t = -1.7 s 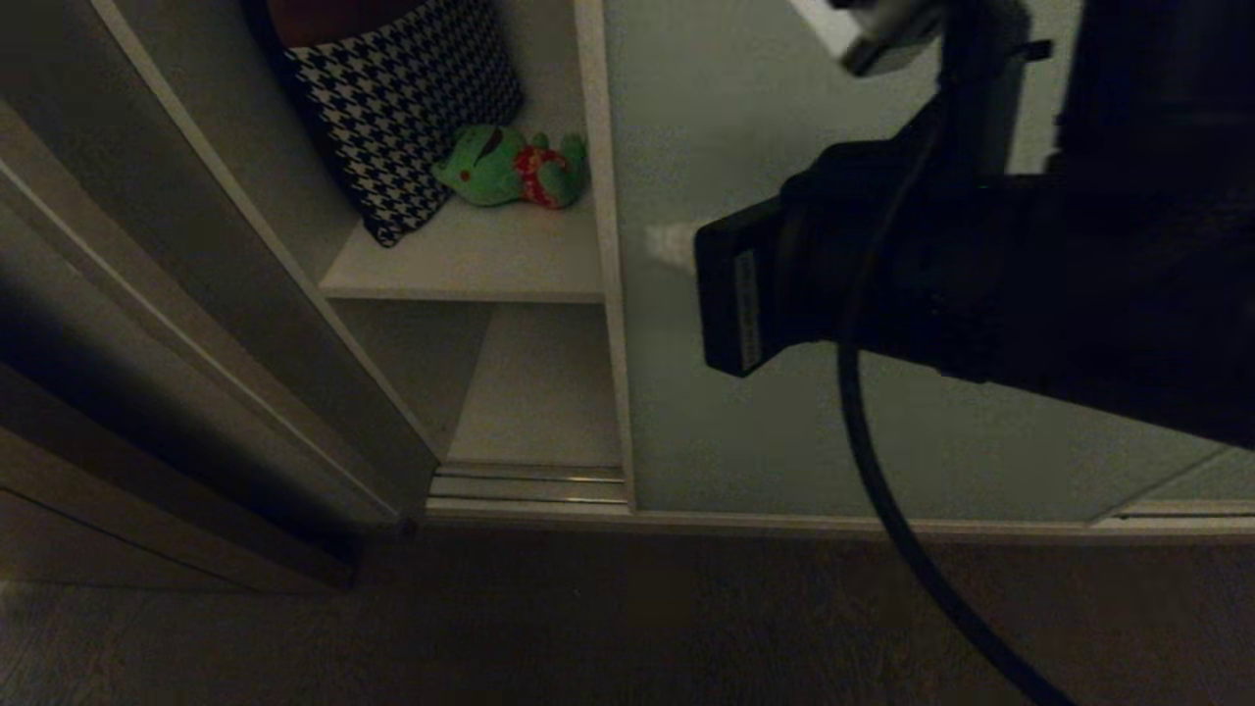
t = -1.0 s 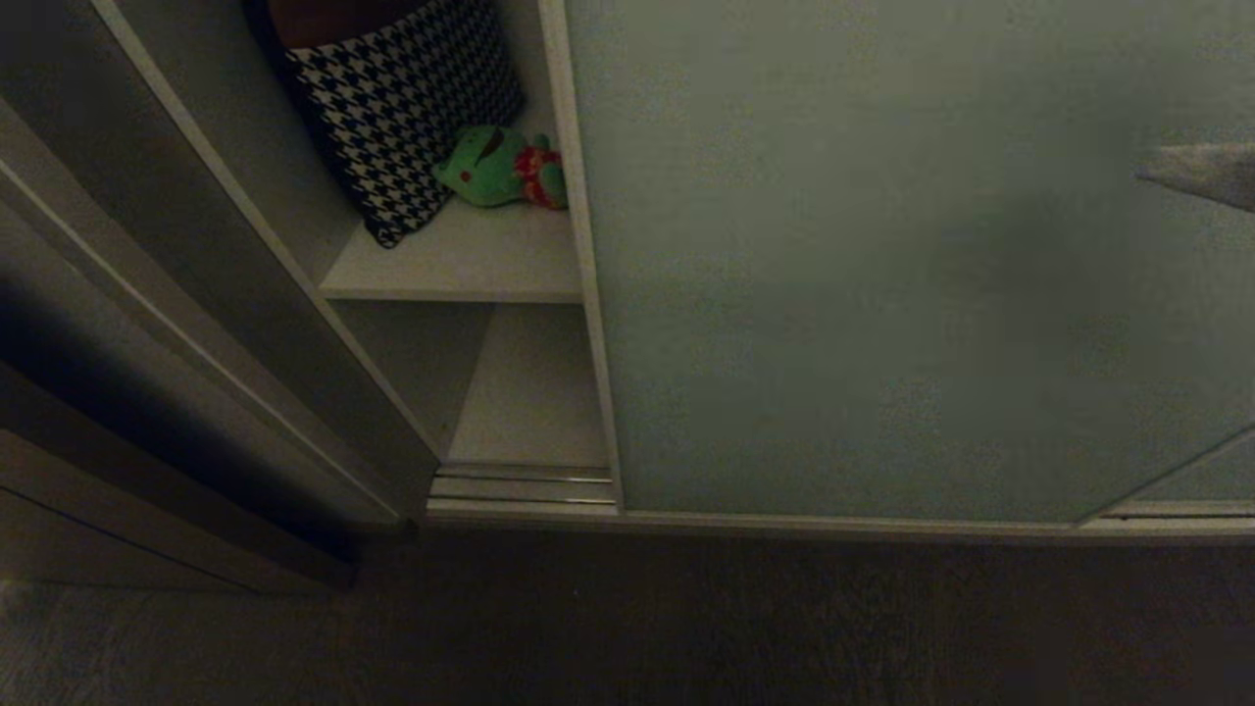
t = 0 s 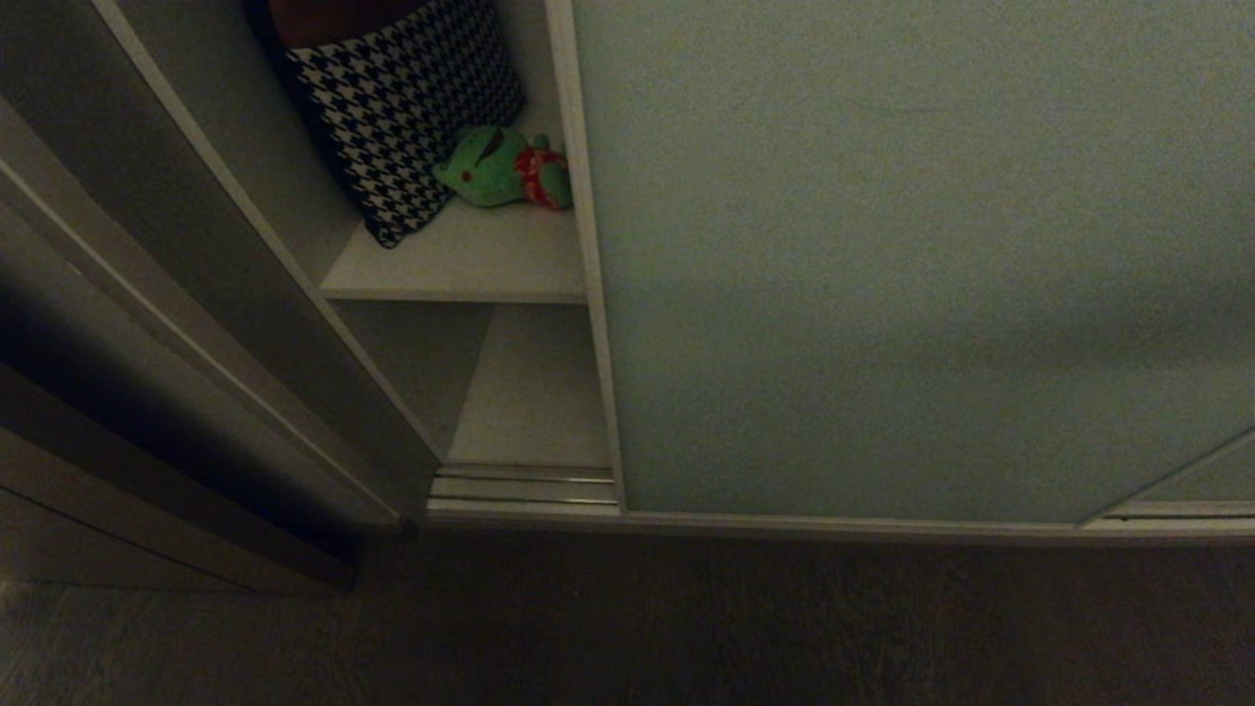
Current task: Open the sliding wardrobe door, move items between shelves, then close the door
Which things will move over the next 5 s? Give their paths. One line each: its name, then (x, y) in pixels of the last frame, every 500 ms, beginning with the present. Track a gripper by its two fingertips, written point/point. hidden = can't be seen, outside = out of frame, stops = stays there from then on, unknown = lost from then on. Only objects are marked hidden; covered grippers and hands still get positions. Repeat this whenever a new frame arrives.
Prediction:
pale green sliding wardrobe door: (908, 251) (908, 251) (908, 251) (908, 251) (908, 251) (908, 251) (908, 251) (907, 251) (901, 250) (870, 245) (811, 235)

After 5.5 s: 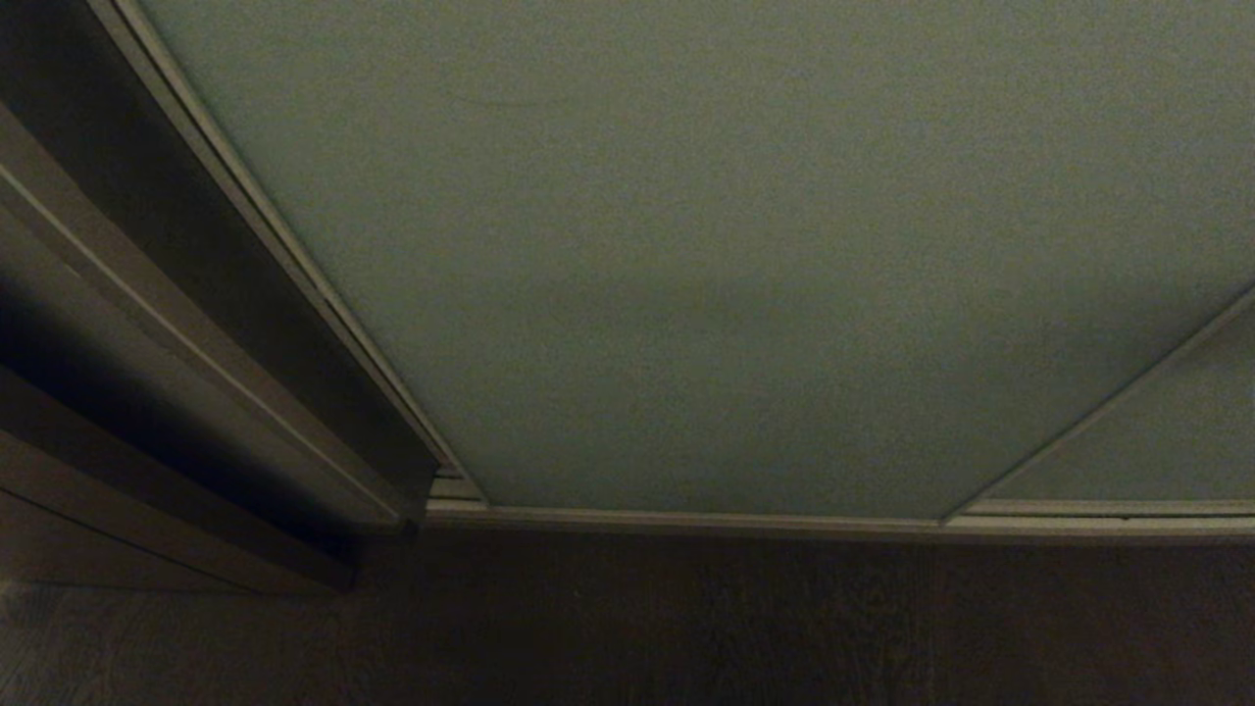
pale green sliding wardrobe door: (745, 224) (686, 213) (665, 210) (685, 214) (679, 213) (662, 210) stops
robot's right gripper: outside outside (1252, 255)/(1252, 257) (1229, 254)/(1229, 255) (1214, 253)/(1214, 254) (1214, 256)/(1214, 258) (1222, 262)/(1223, 263) outside outside outside outside

